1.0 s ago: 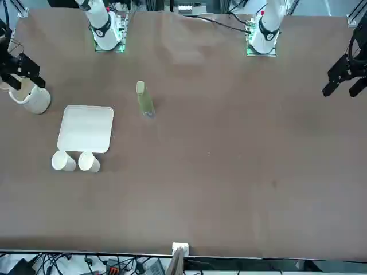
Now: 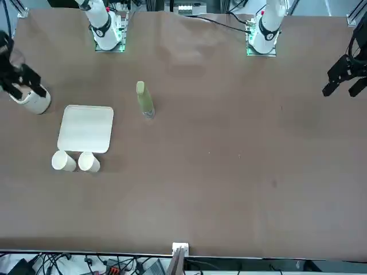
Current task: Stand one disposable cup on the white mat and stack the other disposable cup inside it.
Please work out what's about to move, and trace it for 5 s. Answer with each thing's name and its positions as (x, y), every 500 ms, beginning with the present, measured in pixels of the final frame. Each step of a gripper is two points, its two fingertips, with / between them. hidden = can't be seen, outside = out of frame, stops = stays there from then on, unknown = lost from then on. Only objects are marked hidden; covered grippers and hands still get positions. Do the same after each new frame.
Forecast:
white disposable cup: (89, 162) (89, 162) (89, 162) (89, 162) (89, 162) (88, 163) (86, 159) (80, 152) (79, 140) (80, 128) (79, 127)
left gripper: (19, 97)/(45, 95) (44, 125)/(68, 123) (69, 154)/(92, 152) (76, 155)/(96, 153) (82, 159)/(97, 157) (87, 160)/(96, 159) (87, 157)/(93, 155) (81, 149)/(86, 148) (79, 138)/(85, 136) (81, 126)/(87, 125) (81, 125)/(87, 124)

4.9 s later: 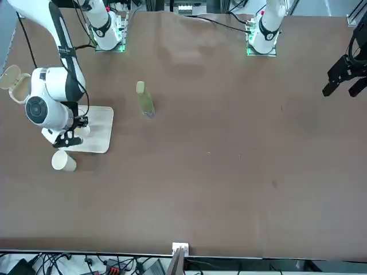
white disposable cup: (64, 161) (64, 161) (64, 161) (64, 161) (64, 161) (63, 162) (59, 158) (51, 140) (59, 126) (67, 124) (73, 125)
left gripper: (83, 125)/(88, 124) (77, 127)/(86, 126) (58, 139)/(75, 137) (56, 153)/(75, 151) (61, 159)/(76, 157) (64, 159)/(74, 158) (62, 154)/(68, 153) (54, 135)/(60, 133) (61, 122)/(67, 121) (66, 121)/(72, 120) (66, 121)/(76, 119)

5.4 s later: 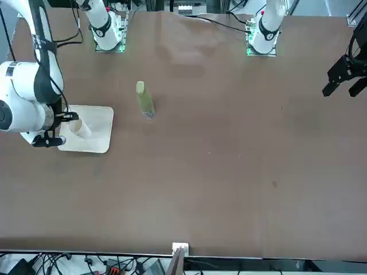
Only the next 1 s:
left gripper: (65, 120)/(78, 118) (48, 119)/(67, 116) (39, 118)/(61, 115)

